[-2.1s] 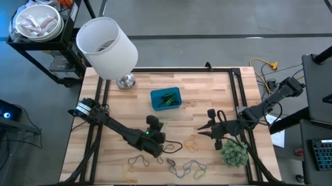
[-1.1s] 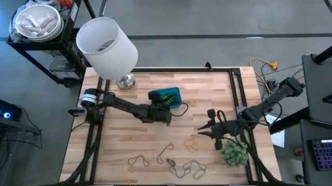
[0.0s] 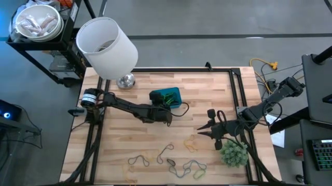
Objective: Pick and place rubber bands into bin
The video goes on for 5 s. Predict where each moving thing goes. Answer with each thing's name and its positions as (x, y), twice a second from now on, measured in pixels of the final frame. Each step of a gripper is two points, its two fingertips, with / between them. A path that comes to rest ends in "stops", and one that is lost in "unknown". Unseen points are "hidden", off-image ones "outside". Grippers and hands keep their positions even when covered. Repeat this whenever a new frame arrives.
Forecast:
robot's left gripper: (162, 99)/(163, 101) (161, 112)/(161, 115) (152, 136)/(152, 139) (149, 141)/(149, 144) stops
robot's right gripper: (198, 133)/(197, 130) (199, 136)/(198, 133) (192, 145)/(191, 143) (186, 144)/(185, 142) (187, 143)/(186, 141) (187, 141)/(187, 139) (186, 141)/(185, 139) (185, 140)/(185, 140) (182, 140)/(182, 140) (175, 124)/(175, 124) (171, 101)/(171, 101)

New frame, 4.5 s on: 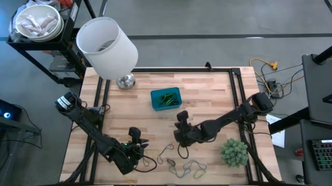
robot's left gripper: (148, 140)/(148, 143) (148, 140)/(148, 143) (148, 140)/(148, 143) (148, 140)/(148, 143) (148, 140)/(148, 143) (148, 140)/(148, 143) (148, 140)/(148, 143) (148, 140)/(148, 143) (147, 141)/(147, 144) (142, 155)/(141, 158) (140, 157)/(139, 161)
robot's right gripper: (175, 124)/(175, 124) (171, 101)/(171, 101) (171, 89)/(171, 89) (169, 86)/(169, 86) (169, 85)/(169, 85) (166, 87)/(166, 87) (166, 91)/(166, 91) (165, 95)/(165, 93) (169, 101)/(169, 98) (182, 127)/(182, 125) (187, 139)/(187, 137)

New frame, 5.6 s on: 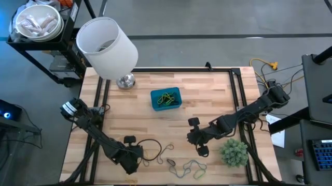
black rubber band: (139, 160) (139, 160) (139, 160) hidden hidden hidden hidden (150, 117) (160, 103) (166, 99) (167, 99)
robot's left gripper: (138, 154)/(138, 157) (139, 155)/(139, 158) (138, 156)/(138, 159) (136, 156)/(136, 156) (136, 155)/(136, 155) (131, 144)/(131, 144) (141, 132)/(141, 132) (149, 111)/(149, 111) (160, 98)/(160, 98) (163, 91)/(163, 91) (163, 92)/(163, 92)

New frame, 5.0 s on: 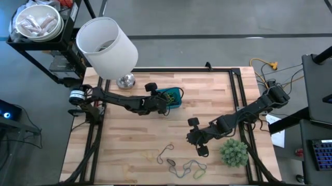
robot's left gripper: (163, 92)/(163, 92) (163, 91)/(164, 93) (162, 98)/(162, 100) (147, 126)/(147, 129) (145, 140)/(145, 143) stops
robot's right gripper: (187, 140)/(187, 139) (187, 140)/(187, 139) (188, 140)/(187, 139) (188, 140)/(187, 139) (190, 152)/(190, 150) (193, 167)/(192, 166) (191, 164)/(191, 162) (191, 165)/(190, 160) (194, 163)/(192, 159) stops

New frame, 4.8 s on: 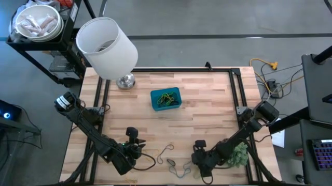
gray rubber band: (195, 165) (195, 164) hidden (187, 146) (180, 135) (173, 113) (167, 102) (164, 101) stops
robot's left gripper: (145, 141)/(145, 144) (146, 141)/(145, 144) (146, 141)/(145, 144) (146, 141)/(145, 144) (146, 141)/(145, 144) (146, 141)/(146, 144) (146, 141)/(145, 144) (146, 141)/(145, 144) (146, 141)/(145, 144) (146, 142)/(146, 144) (144, 155)/(143, 158)
robot's right gripper: (196, 162)/(195, 158) (194, 161)/(194, 160) (193, 154)/(193, 154) (187, 142)/(187, 142) (181, 132)/(181, 132) (177, 110)/(177, 110) (169, 96)/(169, 96) (170, 91)/(170, 91) (170, 95)/(171, 93) (171, 105)/(172, 101) (184, 131)/(184, 128)

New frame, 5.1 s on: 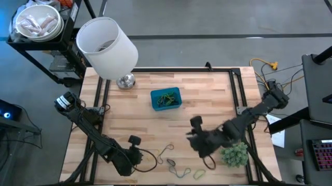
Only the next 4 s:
yellow rubber band: (129, 174) (129, 174) (129, 174) (129, 174) (129, 174) hidden hidden (143, 144) (149, 136)
robot's left gripper: (143, 156)/(142, 159) (132, 163)/(131, 166) (127, 162)/(127, 165) (127, 163)/(127, 166) (127, 161)/(127, 163) (128, 159)/(128, 159) (134, 147)/(134, 147) (140, 141)/(140, 141) (150, 131)/(150, 131)
robot's right gripper: (187, 136)/(186, 133) (191, 148)/(190, 146) stops

